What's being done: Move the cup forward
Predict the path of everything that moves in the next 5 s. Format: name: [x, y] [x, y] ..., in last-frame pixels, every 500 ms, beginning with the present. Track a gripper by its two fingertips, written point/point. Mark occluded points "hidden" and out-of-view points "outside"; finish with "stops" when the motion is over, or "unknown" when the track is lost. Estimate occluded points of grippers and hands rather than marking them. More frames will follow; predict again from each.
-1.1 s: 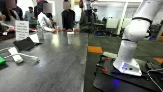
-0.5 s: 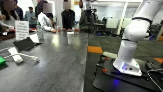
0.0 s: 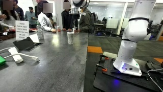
white patterned cup: [71, 38] [71, 38] [71, 38] [71, 38] [73, 37] [75, 36] [77, 35] [77, 36] [78, 38] stops
gripper: [78, 29]/[77, 30] [71, 31]/[71, 33] [70, 34]/[70, 36] [71, 36]/[70, 37] [70, 36]/[70, 36] [72, 34]/[72, 34] [78, 33]/[77, 33] [79, 35]/[78, 35] [78, 36]/[78, 37] [78, 36]/[78, 37] [78, 34]/[76, 35]

